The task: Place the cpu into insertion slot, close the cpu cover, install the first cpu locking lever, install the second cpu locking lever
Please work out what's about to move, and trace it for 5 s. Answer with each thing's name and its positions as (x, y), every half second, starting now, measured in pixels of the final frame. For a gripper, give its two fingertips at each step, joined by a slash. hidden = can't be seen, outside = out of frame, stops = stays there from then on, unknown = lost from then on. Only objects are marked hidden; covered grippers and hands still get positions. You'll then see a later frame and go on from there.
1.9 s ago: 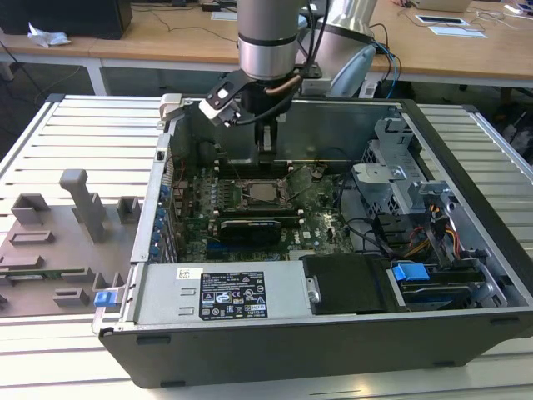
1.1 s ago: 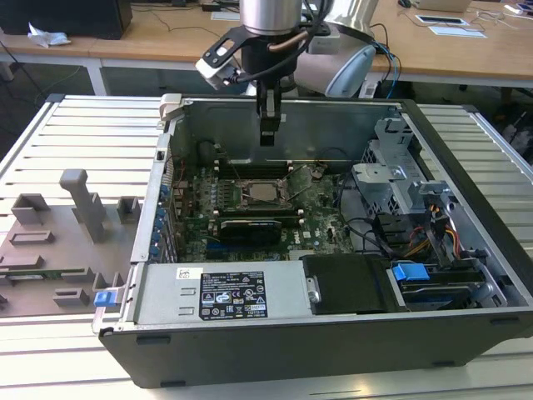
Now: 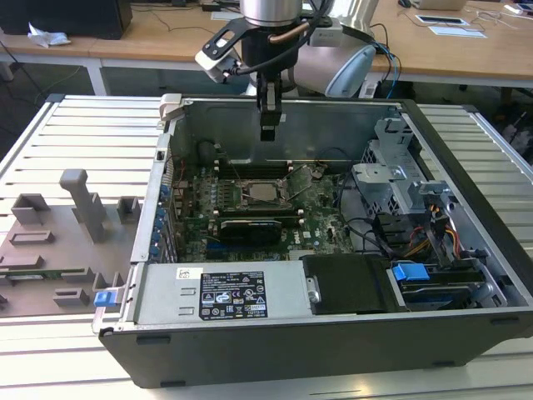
gripper: (267, 140)/(267, 140) (268, 140)/(268, 140) (282, 140)/(282, 140) (294, 141)/(294, 140) (318, 140)/(318, 140) (322, 147)/(322, 147) (323, 151)/(322, 151) (322, 154)/(322, 154) (322, 156)/(322, 155) stops

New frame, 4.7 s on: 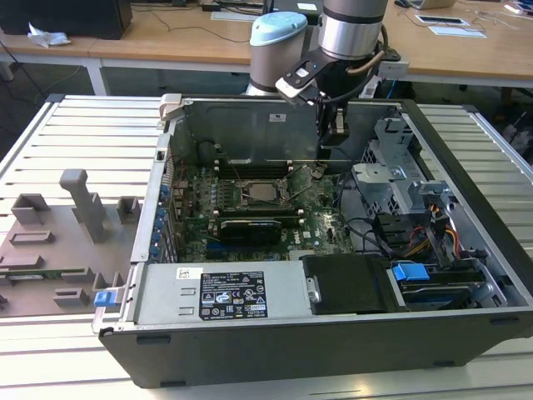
gripper: (322, 158)/(322, 157) (322, 159)/(322, 158) (322, 160)/(322, 160) (322, 161)/(322, 161) (322, 162)/(321, 162) (321, 163)/(321, 163) (321, 164)/(321, 164) (321, 165)/(321, 165) (321, 166)/(321, 166) stops

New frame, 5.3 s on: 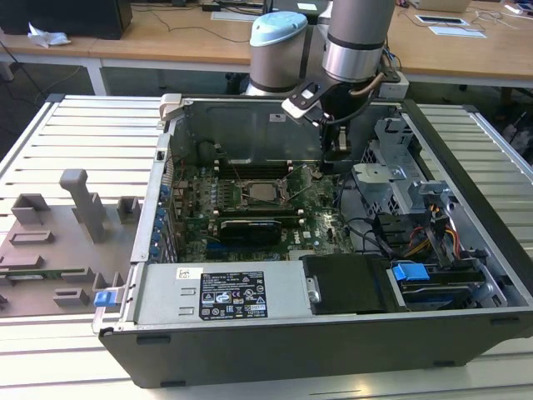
metal CPU socket cover: (297, 182) (297, 182) (297, 182) (295, 181) (291, 180) (286, 180) (281, 180) (271, 187) (263, 193) stops
gripper: (325, 171)/(325, 170) (325, 173)/(325, 172) (322, 178)/(322, 177) (314, 177)/(314, 177) (309, 176)/(309, 176) (300, 175)/(300, 175) (294, 175)/(294, 175) (288, 175)/(288, 175) (284, 176)/(284, 175) (279, 177)/(279, 176) (275, 177)/(275, 177)

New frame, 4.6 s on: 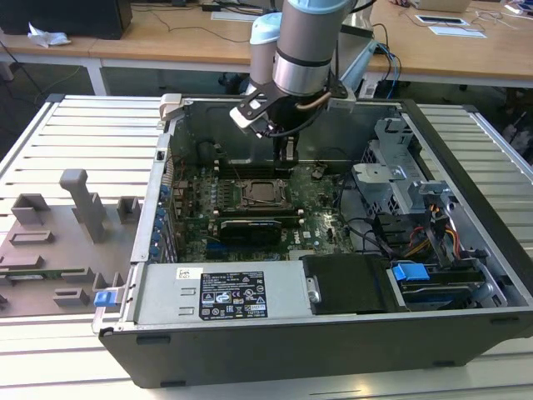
gripper: (278, 177)/(278, 176) (274, 177)/(274, 177) (270, 178)/(270, 177) (263, 181)/(263, 181) (247, 189)/(247, 189) (245, 190)/(245, 190) (249, 188)/(249, 188) (265, 188)/(265, 188) (273, 185)/(273, 185) (274, 176)/(274, 175) (275, 166)/(275, 165)

